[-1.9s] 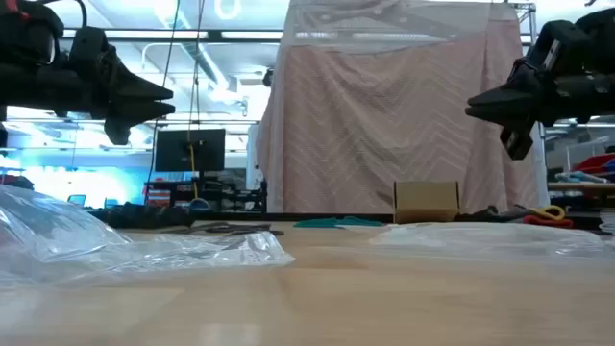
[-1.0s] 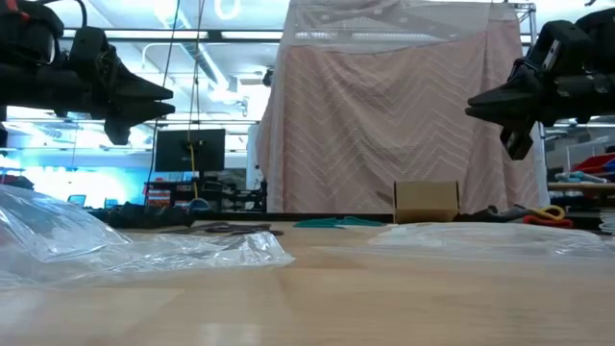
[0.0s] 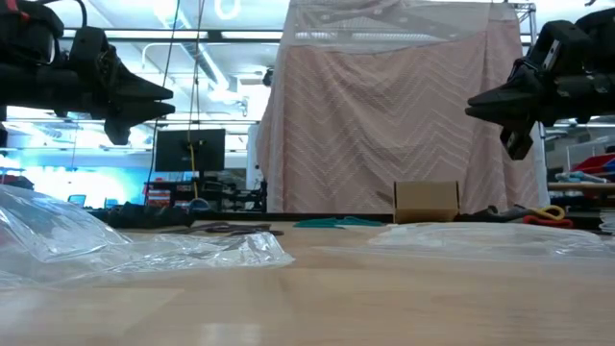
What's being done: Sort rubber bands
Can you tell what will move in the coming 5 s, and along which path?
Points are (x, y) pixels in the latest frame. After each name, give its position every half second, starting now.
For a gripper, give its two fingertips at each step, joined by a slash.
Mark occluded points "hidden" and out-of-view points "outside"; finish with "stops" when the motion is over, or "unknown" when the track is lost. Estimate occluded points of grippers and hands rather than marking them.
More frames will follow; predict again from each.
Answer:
robot's left gripper: (174, 110)/(173, 96) (175, 94)/(173, 79) (174, 77)/(172, 61) (174, 113)/(174, 99) (175, 102)/(175, 85) (174, 80)/(172, 60) outside outside (219, 4)/outside (207, 29)/(206, 3) (183, 67)/(180, 37)
robot's right gripper: (468, 108)/(466, 113) (468, 108)/(466, 113) (460, 118)/(460, 122) (459, 116)/(459, 120) (459, 115)/(459, 120) (465, 61)/(464, 67) outside outside (415, 34)/(416, 38) (380, 81)/(381, 87) (328, 96)/(329, 104)

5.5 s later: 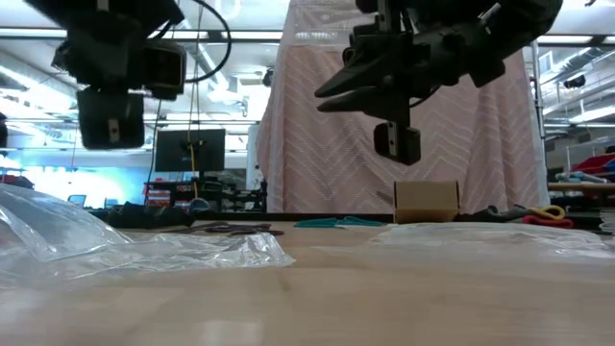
small clear zip bag: (452, 236) (452, 236) (452, 236) (452, 236) (452, 236) (452, 236) (452, 236) (430, 236) (366, 173) (337, 143) (333, 136)
stack of clear plastic bags: (485, 241) (485, 241) (485, 241) (485, 241) (485, 241) (485, 241) (485, 241) (473, 250) stops
robot's left gripper: (119, 116)/(118, 79) (243, 62)/(239, 26) (269, 63)/(266, 31) (268, 68)/(266, 36) (272, 73)/(270, 43) (272, 73)/(270, 43) (271, 74)/(268, 44) (271, 75)/(269, 46) (270, 78)/(267, 50) (272, 79)/(270, 50) (303, 101)/(304, 74)
robot's right gripper: (319, 103)/(321, 111) (369, 175)/(372, 177) (419, 187)/(424, 192) (436, 226)/(447, 232) (424, 208)/(424, 208) (417, 200)/(421, 206) (426, 223)/(437, 232) (416, 227)/(417, 227) (359, 150)/(359, 150) (337, 106)/(337, 106) (335, 104)/(335, 104)

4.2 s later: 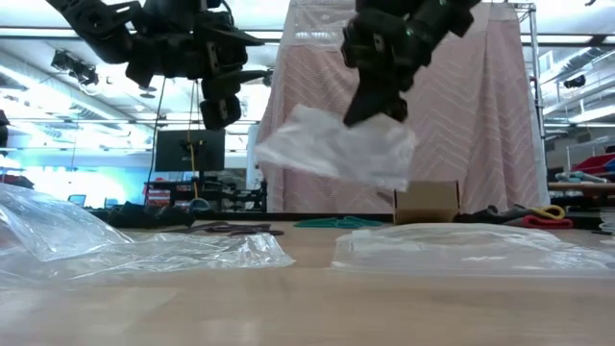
small clear zip bag: (340, 147) (336, 140) (331, 133) (326, 126) (325, 127) (309, 125) (301, 131) (292, 136) (291, 138) (298, 127) (273, 117)
robot's left gripper: (269, 73)/(266, 44) (288, 78)/(287, 50) (295, 90)/(295, 68) (282, 90)/(283, 74) (275, 100)/(277, 84) (291, 96)/(292, 79) (297, 79)/(297, 78) (275, 85)/(274, 85) (278, 78)/(278, 78) (280, 76)/(280, 76) (284, 71)/(284, 71)
robot's right gripper: (346, 122)/(346, 122) (335, 104)/(335, 104) (335, 104)/(335, 104) (329, 98)/(329, 98) (326, 95)/(326, 95) (320, 89)/(320, 89) (319, 86)/(319, 86) (312, 52)/(314, 64) (317, 73)/(317, 74) (317, 73)/(317, 73) (311, 89)/(311, 89)

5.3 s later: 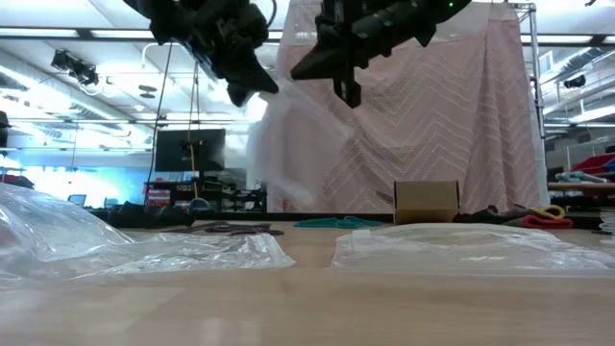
small clear zip bag: (286, 138) (277, 154) (282, 129) (282, 119) (285, 112) (299, 113) (312, 121) (303, 135) (288, 151) (288, 153) (295, 150)
robot's left gripper: (276, 93)/(276, 93) (269, 101)/(269, 101) (272, 78)/(272, 78) (257, 85)/(257, 85) (274, 61)/(274, 61) (291, 85)/(291, 85) (311, 65)/(311, 65) (282, 98)/(282, 98) (279, 101)/(279, 101) (281, 103)/(281, 103) (287, 98)/(287, 98)
robot's right gripper: (294, 75)/(294, 75) (308, 84)/(308, 85) (335, 103)/(336, 117) (330, 97)/(331, 111) (323, 94)/(324, 104) (313, 85)/(313, 85) (327, 101)/(327, 101) (316, 70)/(317, 91) (310, 72)/(310, 79) (307, 87)/(307, 94) (306, 88)/(307, 96)

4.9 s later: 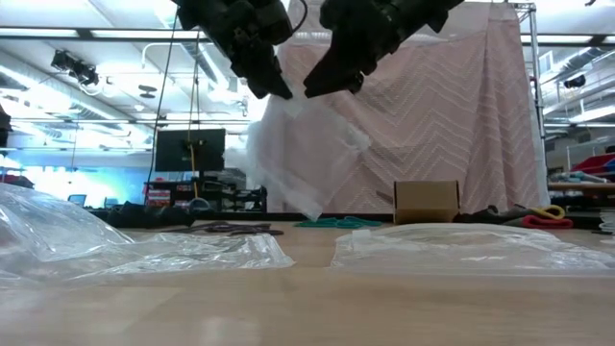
small clear zip bag: (296, 149) (291, 154) (290, 154) (291, 150) (303, 133) (306, 116) (306, 103) (331, 118) (310, 143) (295, 159) (297, 152)
robot's left gripper: (289, 97)/(289, 97) (284, 100)/(284, 100) (285, 100)/(285, 100) (286, 99)/(286, 99) (293, 92)/(293, 92) (301, 76)/(301, 76) (317, 55)/(317, 55) (333, 79)/(333, 79) (302, 111)/(302, 111) (291, 114)/(291, 114) (300, 99)/(300, 99)
robot's right gripper: (307, 88)/(307, 95) (306, 87)/(306, 94) (301, 78)/(302, 86) (301, 80)/(302, 89) (304, 84)/(305, 92) (305, 66)/(304, 81) (310, 71)/(311, 87) (317, 72)/(316, 85) (316, 73)/(316, 86) (325, 96)/(325, 97) (332, 111)/(332, 111)

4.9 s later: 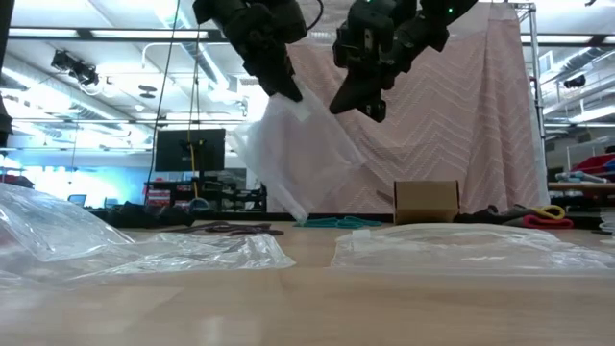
small clear zip bag: (297, 154) (296, 146) (297, 149) (295, 153) (296, 153) (300, 151) (306, 144) (305, 116) (299, 106) (297, 110) (296, 113)
robot's left gripper: (299, 100)/(299, 100) (305, 92)/(305, 92) (297, 98)/(297, 98) (295, 102)/(295, 102) (294, 102)/(294, 102) (291, 103)/(291, 103) (308, 92)/(308, 92) (319, 92)/(319, 92) (324, 76)/(324, 76) (326, 67)/(326, 67) (323, 76)/(323, 76)
robot's right gripper: (332, 111)/(332, 111) (329, 110)/(329, 110) (332, 113)/(332, 113) (330, 107)/(330, 107) (324, 94)/(323, 105) (323, 97)/(323, 109) (319, 89)/(318, 102) (316, 82)/(316, 94) (310, 78)/(310, 84) (313, 82)/(313, 84) (319, 95)/(319, 97)

